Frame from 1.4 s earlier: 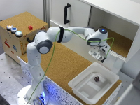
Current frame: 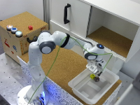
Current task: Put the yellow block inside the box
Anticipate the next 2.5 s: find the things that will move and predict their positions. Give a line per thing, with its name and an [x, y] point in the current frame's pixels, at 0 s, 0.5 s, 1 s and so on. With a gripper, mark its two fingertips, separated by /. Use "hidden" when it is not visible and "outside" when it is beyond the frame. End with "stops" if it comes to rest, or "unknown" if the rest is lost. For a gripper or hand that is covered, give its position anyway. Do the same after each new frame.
gripper: [97, 71]/[95, 69] [96, 61]/[90, 56] [88, 51]/[81, 47] [78, 45]/[71, 42] [69, 38]/[62, 35] [60, 32]/[54, 29]

